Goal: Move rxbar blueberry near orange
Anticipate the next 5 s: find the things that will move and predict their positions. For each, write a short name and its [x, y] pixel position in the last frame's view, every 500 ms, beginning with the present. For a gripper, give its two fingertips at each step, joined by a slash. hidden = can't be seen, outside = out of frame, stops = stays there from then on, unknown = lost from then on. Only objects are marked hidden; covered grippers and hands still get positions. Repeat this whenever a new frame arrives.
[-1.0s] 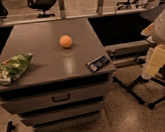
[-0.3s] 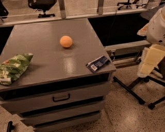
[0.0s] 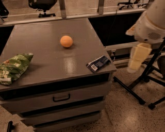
dark blue rxbar blueberry bar: [98, 64] [98, 64] [98, 64] [98, 64] [98, 64] [98, 62] [97, 58] [93, 50] [84, 41] [83, 42] [83, 42]
robot gripper with yellow fingers: [131, 71]/[126, 34] [118, 71]/[108, 38] [109, 73]/[94, 45] [102, 71]/[92, 55] [99, 69]/[92, 57] [98, 66]/[94, 59] [97, 62]/[93, 55] [93, 55]/[89, 48] [83, 45]/[80, 38] [81, 45]/[80, 39] [80, 46]/[80, 40]

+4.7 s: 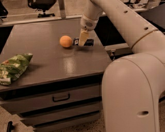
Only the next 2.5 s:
dark blue rxbar blueberry bar: [83, 42] [83, 42] [83, 43] [82, 44] [81, 46] [81, 46]
robot gripper with yellow fingers: [81, 46]/[80, 39] [80, 46]/[80, 40] [80, 46]/[80, 40] [79, 47]/[80, 39] [79, 51]/[81, 34] [83, 51]/[85, 31]

